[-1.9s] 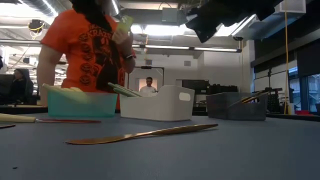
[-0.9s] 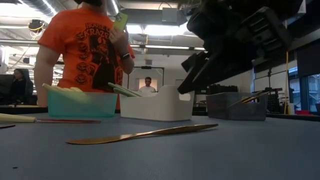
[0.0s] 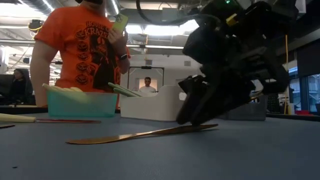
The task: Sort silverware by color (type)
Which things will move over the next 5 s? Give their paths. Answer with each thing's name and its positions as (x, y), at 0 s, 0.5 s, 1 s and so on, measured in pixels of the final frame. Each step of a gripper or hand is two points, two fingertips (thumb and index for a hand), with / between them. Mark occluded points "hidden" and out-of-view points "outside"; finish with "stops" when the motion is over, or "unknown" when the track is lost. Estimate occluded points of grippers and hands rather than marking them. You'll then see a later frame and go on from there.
gold knife: (142, 134) (142, 134) (147, 133) (153, 130) (153, 129) (154, 128) (162, 115) (177, 83) (194, 52) (214, 33) (240, 54)
hand on the left: outside outside outside outside outside (48, 84)/(46, 94) outside outside outside (93, 25)/(92, 25) (142, 44)/(148, 47)
hand on the right: (126, 28)/(113, 29) (124, 30)/(111, 30) (123, 30)/(110, 30) (123, 31)/(110, 31) (123, 31)/(111, 31) (122, 31)/(110, 31) (124, 32)/(112, 32) (129, 34)/(118, 35) (137, 38)/(127, 39) (145, 44)/(136, 43) (148, 45)/(138, 44)
robot's right gripper: (191, 120)/(179, 120) (193, 132)/(180, 130) (190, 134)/(184, 133) (188, 135)/(187, 134) (188, 133)/(187, 133) (188, 130)/(187, 130) (183, 122)/(182, 122) (179, 80)/(178, 80) (191, 48)/(191, 48) (212, 32)/(212, 32) (245, 51)/(245, 51)

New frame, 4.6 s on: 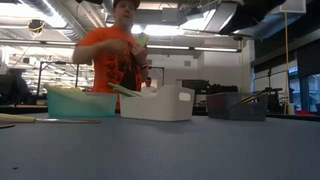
gold knife: (220, 33) (245, 59) (249, 72) (252, 82) (247, 89) (243, 95) (242, 98) (241, 100) stops
hand on the left: (125, 43)/(129, 48) (146, 44)/(153, 47) (96, 93)/(93, 98) (89, 89)/(85, 93) (65, 52)/(59, 49) (46, 20)/(40, 15) (54, 4)/(47, 0) (69, 24)/(63, 21) (51, 93)/(48, 103) outside outside
hand on the right: (146, 44)/(136, 44) (148, 45)/(139, 44) (142, 44)/(131, 44) (126, 36)/(115, 38) (116, 35)/(105, 37) (110, 34)/(99, 37) (111, 35)/(100, 37) (111, 34)/(100, 36) (110, 34)/(99, 36) (109, 35)/(98, 37) (106, 36)/(95, 38)
robot's left gripper: (103, 3)/outside (103, 3)/outside (103, 3)/outside (103, 3)/outside (103, 3)/outside (103, 3)/outside (102, 3)/outside (102, 3)/outside (102, 3)/outside (97, 9)/(95, 4) (71, 24)/(68, 17)
robot's right gripper: (219, 33)/(219, 33) (251, 56)/(251, 56) (257, 68)/(257, 68) (253, 80)/(253, 80) (245, 90)/(245, 90) (243, 94)/(243, 94) (242, 97)/(242, 97) (241, 97)/(244, 97) (241, 98)/(244, 97) (242, 95)/(245, 94) (241, 77)/(243, 78)

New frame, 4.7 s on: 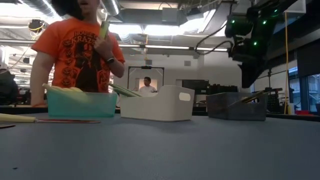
cream-handled knife: (40, 120) (40, 120) (40, 120) (40, 120) (40, 120) (40, 120) (44, 116) (64, 89) (88, 55) (90, 62) (83, 79)
hand on the right: (109, 35)/(98, 37) (105, 38)/(94, 38) (93, 40)/(81, 39) (69, 42)/(56, 41) outside outside outside outside outside outside outside
robot's left gripper: (85, 18)/(83, 12) (58, 39)/(55, 33) (13, 80)/(8, 76) outside outside outside outside (23, 90)/(16, 90) (77, 49)/(74, 50) (74, 52)/(72, 54) (64, 63)/(60, 65)
robot's right gripper: (243, 88)/(246, 88) (232, 66)/(234, 68) (226, 51)/(226, 54) (229, 48)/(228, 51) stops

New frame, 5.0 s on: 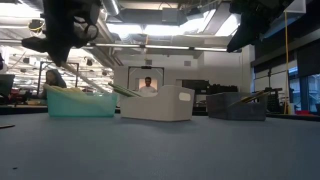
cream-handled knife: (83, 79) (81, 87) (80, 95) stops
robot's left gripper: (64, 63)/(60, 65) (63, 77)/(59, 79) (66, 84)/(61, 86) (66, 84)/(61, 87) (77, 75)/(73, 78) (84, 54)/(87, 51) (37, 34)/(48, 29) outside outside outside outside

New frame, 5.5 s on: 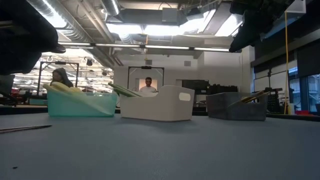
gold knife: (18, 129) (16, 127) (17, 127) (53, 110) (150, 81) (170, 69) (185, 59) (200, 49) stops
robot's left gripper: outside outside outside (48, 114)/(51, 112) (151, 80)/(153, 78) (197, 54)/(198, 53) (200, 48)/(201, 47) stops
robot's right gripper: (231, 48)/(230, 51) (231, 48)/(230, 51) (231, 48)/(230, 51) (231, 48)/(230, 51) (223, 39)/(222, 44) (215, 29)/(215, 34) (204, 25)/(204, 32) (194, 41)/(195, 46) (193, 43)/(195, 48) (194, 44)/(194, 46) (194, 45)/(194, 45)

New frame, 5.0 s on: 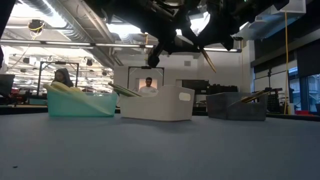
gold knife: (202, 50) (218, 55) (234, 60) (243, 72) (248, 89) (251, 93) (251, 96) (251, 96) (246, 101) stops
robot's left gripper: (200, 49)/(202, 46) (199, 50)/(203, 44) (197, 54)/(202, 48) (198, 53)/(202, 48) (198, 53)/(202, 48) (198, 53)/(202, 48) (198, 53)/(202, 48) (198, 53)/(202, 48) (197, 46)/(200, 42) outside outside
robot's right gripper: (194, 45)/(194, 45) (199, 44)/(199, 44) (226, 56)/(226, 56) (242, 74)/(242, 74) (248, 90)/(248, 90) (249, 94)/(250, 95) (249, 94)/(250, 95) (249, 95)/(250, 95) (239, 79)/(239, 79) (231, 45)/(231, 45) (252, 26)/(252, 27)

